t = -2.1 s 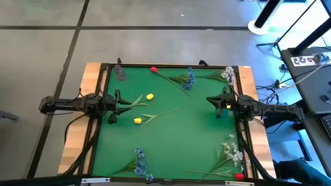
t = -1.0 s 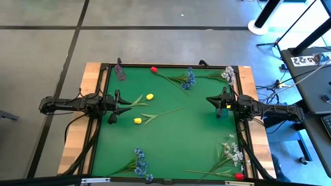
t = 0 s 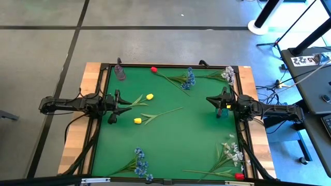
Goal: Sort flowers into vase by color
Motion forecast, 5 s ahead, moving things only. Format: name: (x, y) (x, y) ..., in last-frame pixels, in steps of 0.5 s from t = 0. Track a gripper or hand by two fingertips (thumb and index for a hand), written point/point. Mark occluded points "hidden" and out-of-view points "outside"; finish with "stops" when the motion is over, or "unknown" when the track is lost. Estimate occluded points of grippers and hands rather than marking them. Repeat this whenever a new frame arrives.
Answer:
white flower bunch: (220, 75) (220, 75) (220, 75) (220, 75) (220, 75) (218, 77) (215, 78) (213, 80) (209, 85) (209, 88) (221, 84)
blue flower bunch: (182, 79) (182, 79) (182, 79) (182, 79) (182, 79) (181, 81) (181, 83) (181, 86) stops
robot's right gripper: (207, 98)/(207, 98) (207, 98)/(207, 97) (204, 98)/(204, 97) (207, 72)/(213, 70) (212, 68)/(221, 72) (210, 71)/(218, 75) (210, 75)/(215, 76) (212, 83)/(212, 83) (203, 93)/(208, 87) (206, 92)/(212, 86) (205, 90)/(206, 89)

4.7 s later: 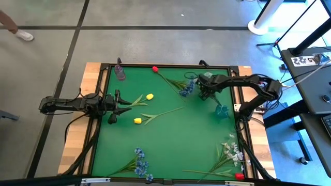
white flower bunch: (210, 88) (227, 82) (244, 75) (244, 84) (244, 85) (244, 86) (240, 88) (232, 92) (226, 94) (224, 94) (225, 89)
robot's right gripper: (205, 92)/(211, 87) (202, 86)/(203, 85) (240, 79)/(241, 78) (237, 90)/(236, 89) (240, 89)/(240, 89) (237, 91)/(237, 90) (231, 93)/(231, 93) (231, 104)/(231, 97) (239, 112)/(239, 106) (247, 113)/(239, 107) (244, 103)/(234, 95)

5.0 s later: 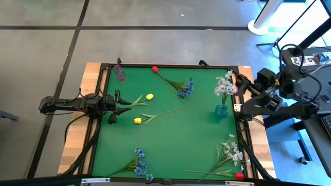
white flower bunch: (226, 158) (226, 158) (226, 158) (226, 158) (226, 156) (223, 152) (215, 147) (213, 145) (215, 146) (214, 144) (211, 138)
robot's right gripper: (244, 103)/(234, 95) (232, 151)/(220, 144) (226, 180)/(218, 170) (221, 170)/(217, 161) (223, 167)/(219, 160) (220, 152)/(220, 152) (211, 142)/(208, 143) (212, 153)/(207, 148) (214, 156)/(217, 149) (211, 155)/(216, 151) (209, 163)/(209, 162)

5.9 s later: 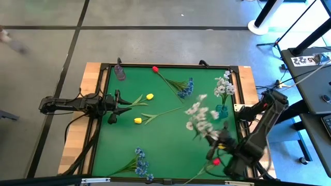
white flower bunch: (205, 126) (213, 115) (220, 102) (223, 94) (221, 100) (222, 106) (225, 108) stops
robot's left gripper: (132, 105)/(131, 109) (132, 105)/(131, 109) (132, 105)/(131, 109) (132, 105)/(131, 109) (132, 105)/(131, 109) (132, 105)/(131, 109) (132, 105)/(131, 109) (132, 105)/(131, 109) (131, 103)/(131, 107) (125, 99)/(124, 104) (111, 99)/(110, 104)
robot's right gripper: (201, 131)/(201, 131) (219, 119)/(219, 119) (224, 106)/(224, 106) (227, 97)/(227, 97) (225, 105)/(225, 105) (230, 117)/(230, 111) (233, 112)/(232, 107) (232, 101)/(232, 93) (219, 111)/(219, 103) (196, 94)/(197, 87) (200, 92)/(202, 84)

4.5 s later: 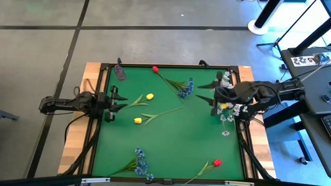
red tulip: (167, 82) (167, 82) (167, 82) (167, 82) (167, 82) (167, 82) (167, 82) (168, 81) (170, 80) hidden (175, 142)
blue flower bunch: (180, 87) (180, 87) (180, 87) (180, 87) (180, 87) (180, 87) (180, 87) (181, 82) (182, 74) (178, 73) (178, 73)
human hand: outside outside outside outside outside (137, 184)/(140, 174) (136, 177)/(140, 167) (136, 179)/(140, 170) (136, 185)/(140, 178) outside outside
robot's left gripper: (127, 100)/(126, 105) (111, 95)/(110, 101) (136, 90)/(136, 95) (155, 71)/(158, 72) (154, 73)/(158, 72) (163, 68)/(165, 71) (161, 71)/(161, 75) (161, 73)/(161, 76) (159, 78)/(159, 78) (164, 108)/(164, 108) (170, 137)/(170, 138)
robot's right gripper: (196, 96)/(197, 88) (199, 92)/(201, 84) (210, 89)/(212, 82) (211, 91)/(212, 84) (211, 92)/(212, 84) (211, 91)/(212, 84) (208, 90)/(210, 83) (204, 91)/(206, 85) (203, 94)/(205, 87) (203, 106)/(203, 99) (199, 140)/(197, 132)

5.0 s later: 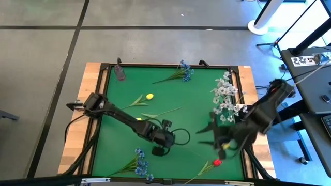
red tulip: (175, 142) (181, 149) (183, 150) (182, 149) (182, 148) (180, 146) (194, 136) (219, 123) (230, 117) (230, 113) (226, 111)
robot's left gripper: (171, 138)/(171, 139) (162, 146)/(161, 150) (154, 159)/(153, 164) (155, 160)/(154, 165) (158, 155)/(158, 160) (157, 151)/(157, 156) (149, 146)/(150, 152) (158, 140)/(159, 145) (168, 133)/(169, 138) (171, 120)/(173, 125) (178, 119)/(178, 124)
robot's right gripper: (198, 143)/(196, 134) (183, 167)/(183, 159) (173, 153)/(175, 147) (172, 147)/(174, 142) (174, 145)/(176, 140) (173, 143)/(173, 142) (175, 127)/(175, 127) (205, 114)/(205, 114) (222, 116)/(222, 116) (225, 107)/(225, 107) (220, 109)/(220, 109)

